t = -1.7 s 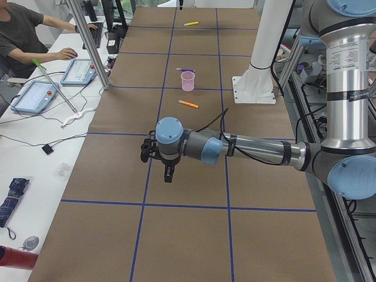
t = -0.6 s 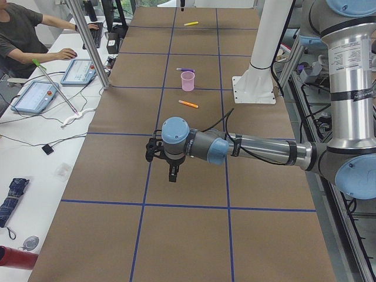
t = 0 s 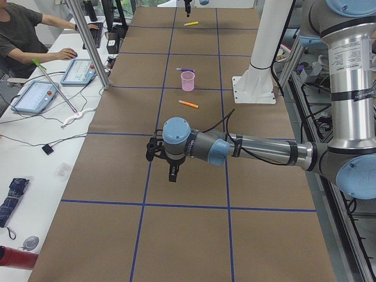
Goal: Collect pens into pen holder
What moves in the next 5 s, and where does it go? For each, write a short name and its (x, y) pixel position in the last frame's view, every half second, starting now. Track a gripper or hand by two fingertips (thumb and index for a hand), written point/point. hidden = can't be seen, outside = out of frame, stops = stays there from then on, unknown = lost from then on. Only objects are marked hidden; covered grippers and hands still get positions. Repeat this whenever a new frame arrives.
yellow pen: (191, 23) (191, 23) (191, 23) (191, 23) (188, 23) (183, 23) (178, 23) (173, 33) (173, 44) (177, 54) (181, 64)
hand on the right: (91, 31)/(98, 28) (91, 30)/(98, 28) (91, 30)/(98, 28) (91, 30)/(98, 28) (91, 31)/(97, 29) (90, 32)/(96, 30) (89, 33)/(95, 32) (84, 37)/(90, 37) stops
robot's left gripper: (174, 178)/(177, 158) (174, 178)/(177, 158) (174, 178)/(177, 158) (173, 177)/(177, 158) (173, 177)/(177, 158) (173, 176)/(177, 157) (173, 171)/(178, 152) (172, 163)/(177, 145) (169, 153)/(174, 136) (167, 149)/(172, 132) (166, 147)/(171, 130)
robot's right gripper: (188, 17)/(186, 12) (188, 20)/(186, 15) (189, 24)/(187, 20) (190, 26)/(188, 22) (190, 26)/(189, 24) (186, 25)/(185, 24) (177, 23)/(177, 22) (169, 31)/(170, 31) (168, 46)/(168, 46) (173, 58)/(173, 58) (178, 64)/(179, 64)

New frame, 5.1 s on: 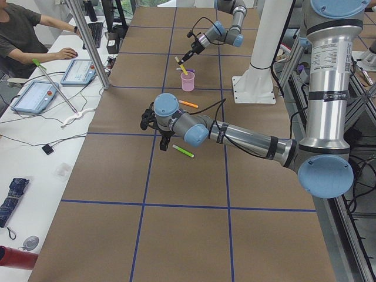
yellow pen: (182, 66) (184, 73) (187, 80) stops
green pen: (183, 151) (183, 151) (183, 151) (183, 151) (183, 151) (183, 151) (184, 151) (184, 151) (185, 151) (186, 143) (185, 115)
hand on the left: (71, 52)/(78, 55) (63, 45)/(69, 48) (55, 40)/(60, 42) (42, 57)/(46, 59) (32, 69)/(36, 71) stops
hand on the right: (83, 38)/(88, 38) (83, 37)/(88, 37) (82, 37)/(87, 37) (56, 45)/(56, 47) (38, 50)/(35, 54) outside outside outside outside outside outside
robot's left gripper: (166, 147)/(171, 130) (166, 146)/(172, 131) (167, 145)/(174, 133) (167, 150)/(175, 139) (168, 149)/(176, 139) (171, 150)/(178, 142) (173, 151)/(179, 143) (175, 151)/(180, 144) (178, 150)/(180, 147) (180, 138)/(181, 136) (173, 105)/(175, 103)
robot's right gripper: (179, 65)/(179, 65) (180, 65)/(181, 64) (181, 58)/(183, 57) (176, 51)/(179, 49) (175, 47)/(178, 45) (174, 45)/(178, 42) (175, 42)/(178, 39) (174, 35)/(177, 32) stops

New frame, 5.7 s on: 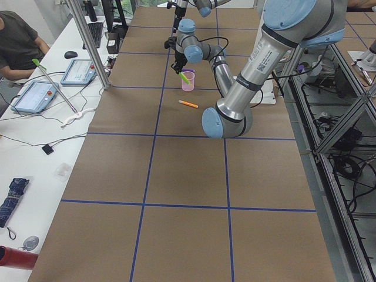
green pen: (183, 76) (184, 69) (183, 67) (185, 73) (187, 80) stops
robot's left gripper: (177, 73)/(179, 72) (179, 64)/(181, 63) (180, 62)/(181, 61) (179, 64)/(182, 62) (178, 66)/(185, 60) (173, 75)/(179, 65) (176, 80)/(181, 68) (179, 82)/(183, 70) stops
robot's right gripper: (175, 33)/(177, 30) (175, 33)/(177, 30) (174, 34)/(177, 30) (174, 34)/(177, 31) (176, 44)/(178, 40) (182, 60)/(185, 55) (186, 65)/(186, 59) (184, 72)/(185, 65) (184, 73)/(184, 68) (184, 72)/(185, 70) (183, 68)/(183, 67)

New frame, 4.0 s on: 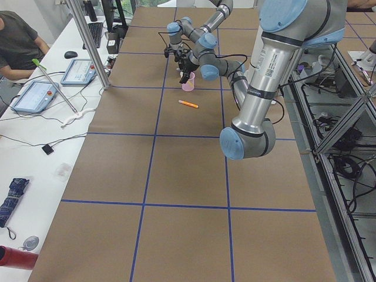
robot's left gripper: (181, 83)/(184, 71) (181, 83)/(184, 71) (181, 83)/(185, 71) (181, 86)/(185, 74) (182, 91)/(185, 80) (181, 93)/(185, 82) (181, 93)/(185, 82) (181, 92)/(185, 81) (181, 94)/(185, 83) (180, 98)/(187, 90) (183, 102)/(190, 95)
robot's right gripper: (184, 73)/(184, 68) (184, 72)/(184, 70) (183, 69)/(183, 68) (180, 60)/(180, 59) (180, 60)/(180, 59) (180, 63)/(181, 62) (181, 63)/(181, 62) (181, 64)/(181, 63) (182, 63)/(183, 60) (178, 51)/(180, 48) (176, 41)/(177, 37)

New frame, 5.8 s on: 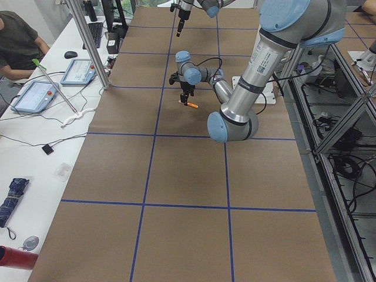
robot's left gripper: (186, 105)/(192, 97) (184, 106)/(189, 100) (183, 105)/(188, 100) (184, 105)/(186, 101) (185, 103)/(186, 102) (182, 95)/(182, 95) (181, 100)/(184, 96) (183, 104)/(187, 99) (184, 105)/(187, 100) stops

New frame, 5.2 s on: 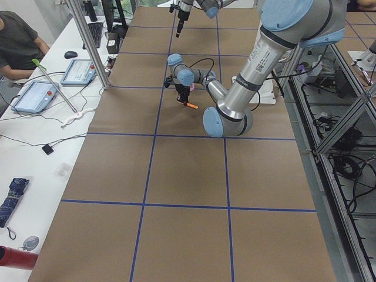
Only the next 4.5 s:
orange pen: (189, 105) (187, 97) (184, 88) (182, 73) (181, 65) (187, 74) (189, 78) stops
robot's left gripper: (186, 106)/(188, 103) (186, 102)/(187, 101) (181, 88)/(183, 86) (176, 67)/(177, 65) (179, 62)/(181, 60) (181, 64)/(183, 62) (180, 64)/(186, 58) (172, 80)/(179, 71) (165, 114)/(170, 101) (158, 147)/(166, 134)
robot's right gripper: (177, 38)/(179, 33) (177, 38)/(179, 33) (177, 37)/(179, 33) (177, 37)/(178, 33) (177, 37)/(178, 33) (177, 37)/(178, 33) (177, 37)/(178, 33) (176, 32)/(177, 27) (175, 18)/(174, 13) (176, 9)/(174, 5)

